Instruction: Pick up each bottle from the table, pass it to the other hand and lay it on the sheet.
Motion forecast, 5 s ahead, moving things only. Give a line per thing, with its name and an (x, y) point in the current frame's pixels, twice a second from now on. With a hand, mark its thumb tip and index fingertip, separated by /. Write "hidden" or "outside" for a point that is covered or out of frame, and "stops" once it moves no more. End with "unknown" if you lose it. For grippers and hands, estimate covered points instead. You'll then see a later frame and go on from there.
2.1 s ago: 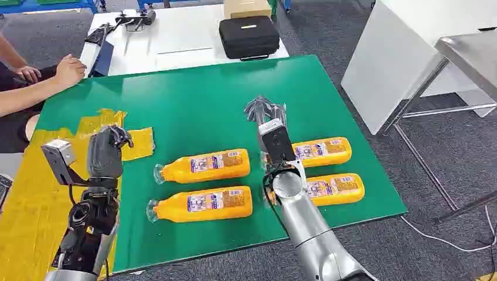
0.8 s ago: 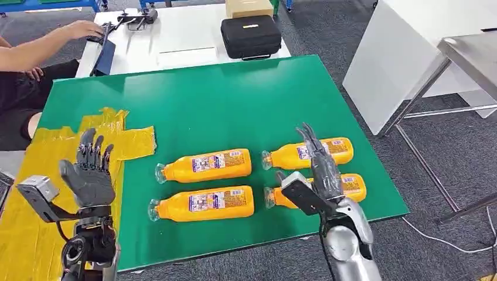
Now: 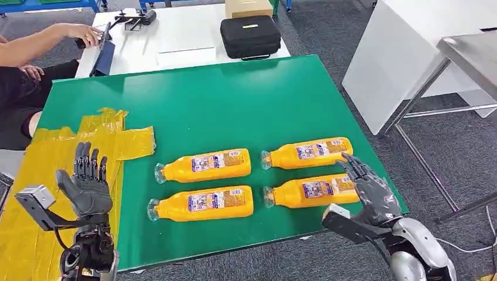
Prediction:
orange detergent bottle: (317, 191) (317, 191) (316, 188) (317, 193) (320, 199) (323, 206) (325, 203) (325, 177) (329, 149) (280, 91) (226, 82)
left robot hand: (59, 172)/(80, 144) (59, 171)/(81, 143) (63, 166)/(84, 140) (63, 165)/(84, 139) (62, 165)/(83, 139) (62, 164)/(82, 139) (66, 165)/(87, 139) (66, 168)/(88, 142) (65, 166)/(87, 139) (92, 153)/(112, 125) (118, 147)/(122, 117)
right robot hand: (342, 208)/(339, 161) (346, 210)/(339, 159) (333, 192)/(330, 155) (336, 201)/(332, 166) (343, 216)/(336, 182) (350, 228)/(342, 195) (351, 226)/(349, 195) (351, 207)/(351, 174) (351, 187)/(356, 148) (294, 138)/(308, 97) (247, 130)/(257, 87)
person's left hand: (39, 68)/(44, 75) (38, 68)/(43, 75) (39, 68)/(44, 74) (40, 69)/(44, 74) (40, 69)/(44, 74) (41, 70)/(46, 73) (48, 75)/(56, 72) (54, 76)/(69, 70) (80, 48)/(92, 38) (84, 35)/(97, 31) (87, 33)/(101, 29)
person's right hand: (90, 36)/(102, 33) (87, 37)/(100, 35) (91, 34)/(103, 35) (92, 33)/(103, 36) (91, 32)/(102, 38) (82, 43)/(91, 50) (43, 90)/(52, 95) (33, 110)/(43, 111) stops

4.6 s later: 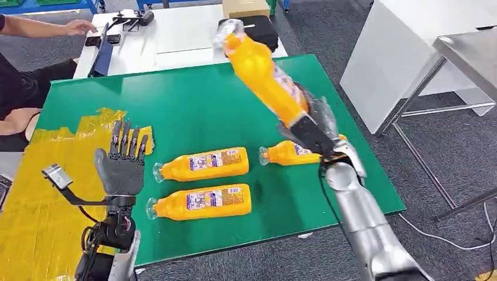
orange detergent bottle: (268, 78) (216, 83) (170, 99) (132, 130) (113, 162) (115, 165) (118, 157) (73, 138) (52, 128) (75, 156) (85, 177)
left robot hand: (99, 150)/(118, 122) (123, 147)/(123, 116) (137, 145)/(127, 113) (137, 145)/(127, 114) (129, 162)/(116, 133) (131, 164)/(120, 140) (135, 154)/(123, 137) (102, 135)/(65, 132) (74, 143)/(44, 116) (89, 174)/(80, 135) (100, 190)/(96, 155)
right robot hand: (280, 127)/(295, 85) (239, 130)/(248, 87) (202, 140)/(207, 99) (171, 161)/(175, 127) (157, 183)/(156, 150) (159, 186)/(158, 150) (162, 184)/(161, 147) (193, 169)/(191, 134) (215, 159)/(214, 126) (206, 166)/(204, 130) (196, 189)/(184, 150)

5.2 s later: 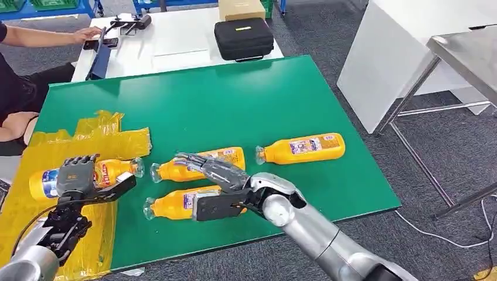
orange detergent bottle: (84, 178) (75, 183) (75, 182) (76, 181) (77, 172) (61, 95) (67, 75) stops
orange detergent bottle: (203, 204) (203, 204) (200, 202) (200, 204) (202, 205) (199, 180) (201, 118) (167, 116) (143, 156) (138, 167) (134, 162)
left robot hand: (99, 191)/(96, 155) (93, 199)/(79, 161) (83, 196)/(67, 151) (50, 171)/(27, 154) (37, 165)/(12, 144) (59, 166)/(61, 155) (93, 171)/(104, 147) (115, 164)/(126, 135) (132, 162)/(130, 134) (134, 164)/(131, 139) (137, 158)/(130, 137)
right robot hand: (194, 200)/(175, 161) (198, 216)/(193, 175) (203, 219)/(199, 182) (207, 221)/(204, 188) (210, 220)/(208, 189) (219, 204)/(214, 168) (217, 156)/(221, 114) (188, 156)/(191, 113) (165, 192)/(162, 149) (160, 202)/(151, 157) (164, 207)/(161, 160)
person's right hand: (30, 113)/(39, 115) (31, 112)/(41, 113) (30, 105)/(31, 113) (38, 142)/(45, 152) (55, 162)/(50, 175) (56, 112)/(65, 120) (73, 97)/(86, 105) (66, 88)/(73, 101) (36, 107)/(41, 116) (30, 111)/(35, 119) (30, 111)/(35, 119)

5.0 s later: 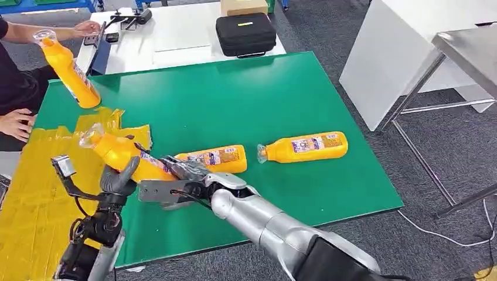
orange detergent bottle: (134, 162) (69, 150) (61, 165) (78, 192) (89, 192) (100, 185) (100, 180) (100, 179) (80, 162) (55, 141) (31, 120)
orange detergent bottle: (203, 162) (201, 154) (201, 156) (201, 157) (202, 158) (203, 158) (203, 157) (205, 157) (205, 143) (206, 125) (206, 107)
left robot hand: (137, 158)/(130, 137) (96, 147)/(51, 139) (89, 168)/(61, 145) (107, 198)/(100, 165) (117, 204)/(116, 164) (124, 204)/(125, 157) (119, 168)/(101, 138) (102, 142)/(79, 107) (98, 143)/(83, 109) (97, 149)/(93, 120) (97, 156)/(103, 131)
right robot hand: (164, 207)/(161, 160) (183, 159)/(188, 121) (209, 137)/(206, 100) (197, 150)/(201, 109) (203, 160)/(205, 119) (215, 169)/(211, 128) (219, 174)/(217, 134) (227, 178)/(225, 145) (230, 168)/(228, 136) (230, 156)/(230, 122) (231, 143)/(233, 108)
person's right hand: (30, 111)/(35, 119) (30, 110)/(35, 118) (30, 110)/(35, 118) (31, 110)/(36, 118) (33, 110)/(38, 118) (36, 110)/(40, 118) (33, 111)/(38, 119) (23, 117)/(27, 126) (18, 115)/(25, 129) (14, 109)/(26, 131) (11, 104)/(27, 132)

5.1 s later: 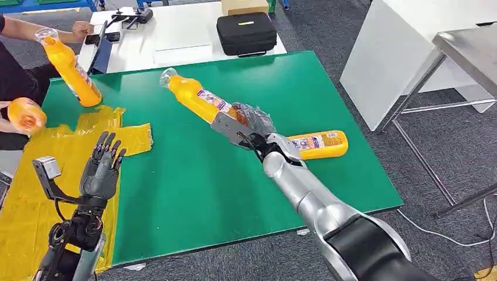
orange detergent bottle: (26, 116) (46, 96) (56, 94) (60, 86) (61, 84) (63, 80) (64, 77) (64, 79) stops
orange detergent bottle: (207, 103) (200, 93) (145, 130) (132, 141) (129, 146) (129, 151) (128, 150) (115, 150) (75, 153) (71, 168) (83, 179)
left robot hand: (97, 157)/(105, 133) (125, 159)/(110, 134) (124, 154)/(109, 132) (124, 153)/(116, 128) (127, 148)/(125, 126) (129, 145)/(126, 127) (127, 144)/(123, 128) (120, 146)/(112, 128) (96, 156)/(75, 125) (99, 174)/(81, 140) (105, 180)/(92, 150)
right robot hand: (231, 140)/(233, 106) (231, 137)/(228, 98) (176, 161)/(176, 125) (168, 176)/(168, 139) (163, 182)/(163, 144) (159, 190)/(158, 153) (157, 193)/(157, 154) (168, 186)/(170, 146) (212, 147)/(215, 104) (240, 131)/(242, 86) (269, 140)/(271, 97)
person's left hand: (84, 37)/(93, 30) (83, 37)/(92, 30) (82, 37)/(92, 30) (82, 37)/(92, 30) (82, 37)/(92, 30) (82, 37)/(92, 30) (82, 37)/(92, 30) (82, 37)/(92, 30) outside (36, 76)/(47, 75) (37, 77)/(48, 75)
person's right hand: (10, 103)/(27, 133) (43, 109)/(62, 126) (56, 113)/(74, 125) (61, 107)/(76, 120) (64, 106)/(77, 118) (67, 103)/(80, 114) (65, 100)/(79, 112) (53, 102)/(66, 114) (33, 106)/(45, 111) (26, 107)/(36, 109) (26, 107)/(36, 109)

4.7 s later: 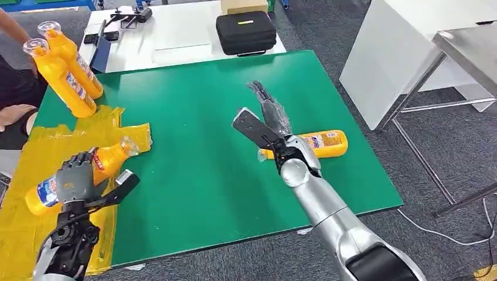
orange detergent bottle: (79, 178) (85, 181) (90, 183) (95, 186) (95, 186) (95, 186) (95, 182) (37, 133) (28, 100) (34, 75) (35, 74)
orange detergent bottle: (306, 148) (306, 148) (306, 148) (306, 148) (306, 148) (306, 148) (306, 148) (303, 149) (300, 150) (297, 151) (265, 141)
left robot hand: (106, 183)/(95, 150) (105, 178)/(90, 150) (103, 173)/(85, 150) (101, 168)/(81, 150) (98, 166)/(79, 145) (97, 163)/(80, 142) (90, 164)/(75, 138) (88, 156)/(76, 127) (89, 150)/(93, 126) (92, 146)/(113, 127) (108, 163)/(125, 139)
right robot hand: (246, 130)/(249, 85) (284, 147)/(286, 106) (321, 165)/(323, 127) (349, 176)/(352, 140) (339, 167)/(343, 129) (328, 167)/(330, 131) (326, 164)/(327, 129) (326, 163)/(324, 133) (324, 163)/(322, 135) (322, 164)/(319, 136) (291, 148)/(289, 116)
person's left hand: (36, 76)/(47, 75) (38, 77)/(48, 76) (40, 78)/(50, 76) (41, 78)/(51, 76) (40, 78)/(50, 76) (40, 78)/(50, 76) (40, 78)/(50, 76) (41, 78)/(51, 76) outside outside (84, 47)/(93, 36)
person's right hand: (26, 106)/(36, 109) (26, 107)/(37, 109) (27, 107)/(37, 110) (28, 108)/(38, 110) (27, 108)/(35, 111) (34, 130)/(37, 138) (60, 162)/(58, 187) (19, 132)/(36, 160) (20, 110)/(34, 132) (34, 92)/(38, 109) outside

